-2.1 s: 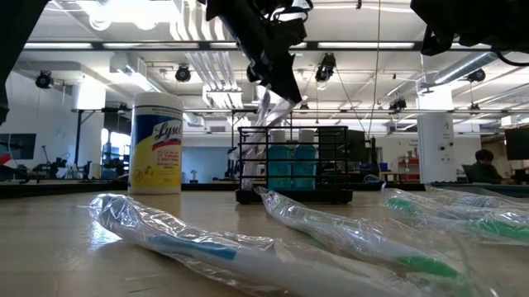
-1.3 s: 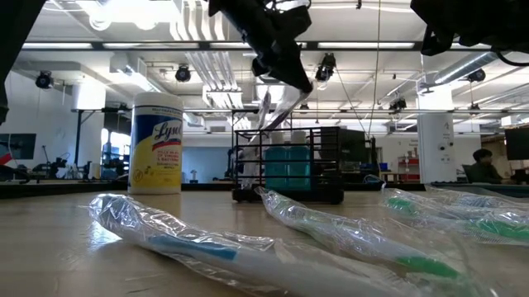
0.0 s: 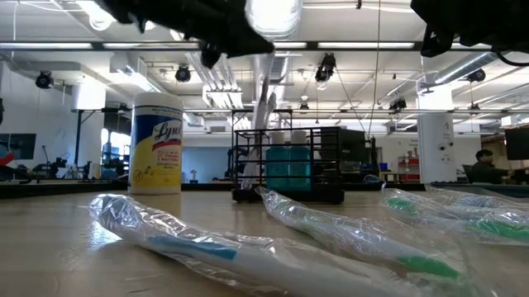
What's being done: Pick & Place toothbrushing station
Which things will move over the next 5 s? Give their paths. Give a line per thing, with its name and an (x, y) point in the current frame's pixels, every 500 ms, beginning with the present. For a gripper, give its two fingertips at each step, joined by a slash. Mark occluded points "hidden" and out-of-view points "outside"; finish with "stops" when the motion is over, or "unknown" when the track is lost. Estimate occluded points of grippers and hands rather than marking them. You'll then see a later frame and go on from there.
black wire caddy: (288, 166) (288, 166) (288, 166) (288, 166) (288, 166) (288, 166) (289, 166) (296, 166) stops
wrapped purple toothbrush: (261, 101) (255, 134) (255, 136) (260, 138) (260, 138) (260, 138) (261, 138) (265, 137) stops
robot's left gripper: (266, 47)/(266, 46) (259, 82)/(259, 82) (260, 83)/(263, 79) (249, 74)/(256, 63) (208, 87)/(208, 86) (197, 147)/(197, 146) (223, 185)/(223, 185) (237, 191)/(237, 191) (239, 189)/(239, 189) (236, 189)/(236, 189) (232, 175)/(232, 175)
robot's right gripper: (412, 1)/(412, 1) outside (412, 3)/(411, 3) (411, 9)/(411, 9) (400, 61)/(400, 61) (363, 122)/(363, 122) (322, 170)/(322, 170) (329, 180)/(329, 180) (332, 183)/(332, 183) (331, 174)/(331, 174) (377, 169)/(377, 169)

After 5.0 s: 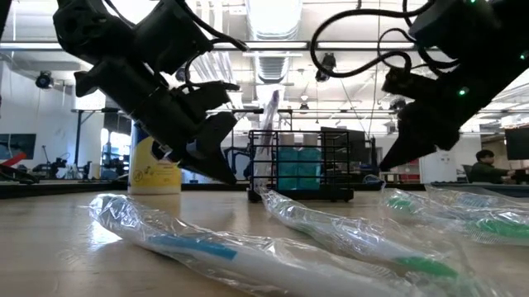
black wire caddy: (300, 166) (300, 166) (289, 164) stops
robot's left gripper: (232, 175)/(232, 175) (233, 174)/(233, 174) (231, 176)/(232, 176) (234, 177)/(234, 177) (235, 176)/(236, 176) (229, 169)/(230, 169) (217, 129)/(219, 129) (162, 15)/(161, 15) (100, 6)/(99, 6) (109, 24)/(108, 23) (106, 37)/(105, 36)
robot's right gripper: (377, 169)/(377, 169) (350, 173)/(350, 173) (337, 180)/(337, 180) (338, 181)/(338, 181) (344, 185)/(344, 185) (348, 164)/(348, 164) (367, 92)/(367, 92) outside (346, 12)/(346, 12) (252, 105)/(252, 106) (154, 91)/(185, 125)

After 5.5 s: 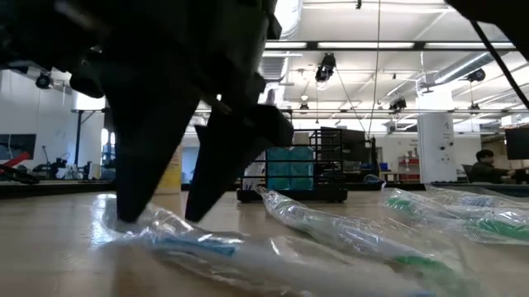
wrapped blue toothbrush: (263, 258) (250, 263) (248, 262) (252, 184) (252, 10) hidden (293, 12) (313, 51) (323, 76) (319, 93) (316, 119)
wrapped green toothbrush: (365, 238) (365, 238) (365, 238) (373, 219) stops
robot's left gripper: (101, 40)/(100, 39) (99, 39)/(98, 39) (98, 42)/(98, 41) (97, 50)/(96, 50) (96, 54)/(96, 53) (94, 68)/(93, 68) (91, 81)/(90, 80) (94, 82)/(93, 81) (96, 83)/(95, 82) stops
robot's right gripper: (128, 208)/(186, 215) (130, 222)/(179, 222) (125, 226)/(164, 225) (119, 177)/(121, 177) outside outside outside (308, 12)/(308, 12) (315, 41)/(315, 42) (310, 57)/(310, 57) (304, 84)/(305, 84)

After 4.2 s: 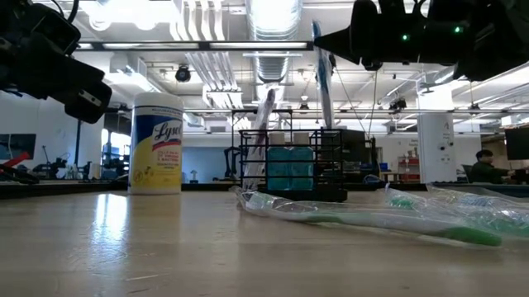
wrapped blue toothbrush: (323, 78) (317, 102) (315, 130) (317, 135) stops
wrapped blue toothbrush: (484, 201) (484, 201) (484, 201) (484, 201) (484, 201) (484, 201) (484, 201) (484, 201) (484, 201) (482, 201) (473, 202)
robot's right gripper: (315, 43)/(315, 43) (307, 70)/(307, 70) (303, 94)/(303, 94) (301, 100)/(303, 101) (303, 88)/(310, 91) (328, 19)/(335, 23) (366, 2)/(372, 12) (365, 83)/(374, 88) (374, 139)/(387, 140) (374, 176)/(391, 171) (374, 203)/(393, 199)

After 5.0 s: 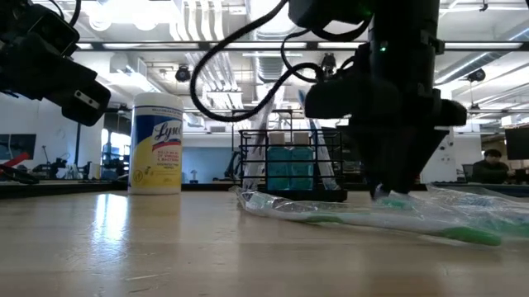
wrapped blue toothbrush: (473, 202) (459, 182) (445, 161) (387, 98) (319, 36) (318, 62) (322, 107) (322, 131) (322, 135) (323, 134) (324, 130)
robot's right gripper: (374, 203)/(393, 199) (384, 215)/(400, 211) (370, 191)/(372, 191) (288, 49)/(289, 50) outside (326, 13)/(327, 13) (314, 53)/(314, 53) (315, 87)/(316, 87) (309, 95)/(310, 95) (304, 82)/(316, 85) (309, 49)/(324, 56)

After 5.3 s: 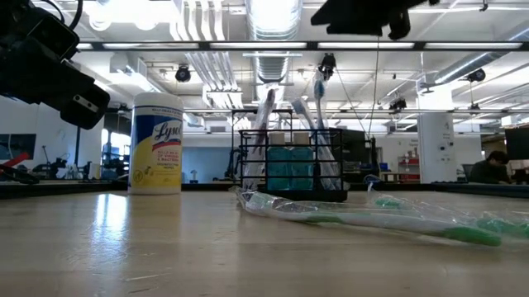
wrapped green toothbrush: (370, 219) (370, 219) (370, 219) (370, 219) (370, 219) (370, 219) (370, 219) (370, 219) (333, 216) (287, 213) (241, 210)
robot's left gripper: (85, 88)/(85, 88) (87, 86)/(86, 85) (88, 79)/(87, 79) (106, 74)/(105, 74) (106, 77)/(106, 76) (125, 74)/(125, 73) (155, 50)/(155, 49) (212, 81)/(212, 78) (250, 137)/(264, 131) (261, 197)/(278, 198) (222, 163)/(227, 167)
robot's right gripper: (312, 23)/(326, 31) outside outside outside outside outside outside outside outside outside outside

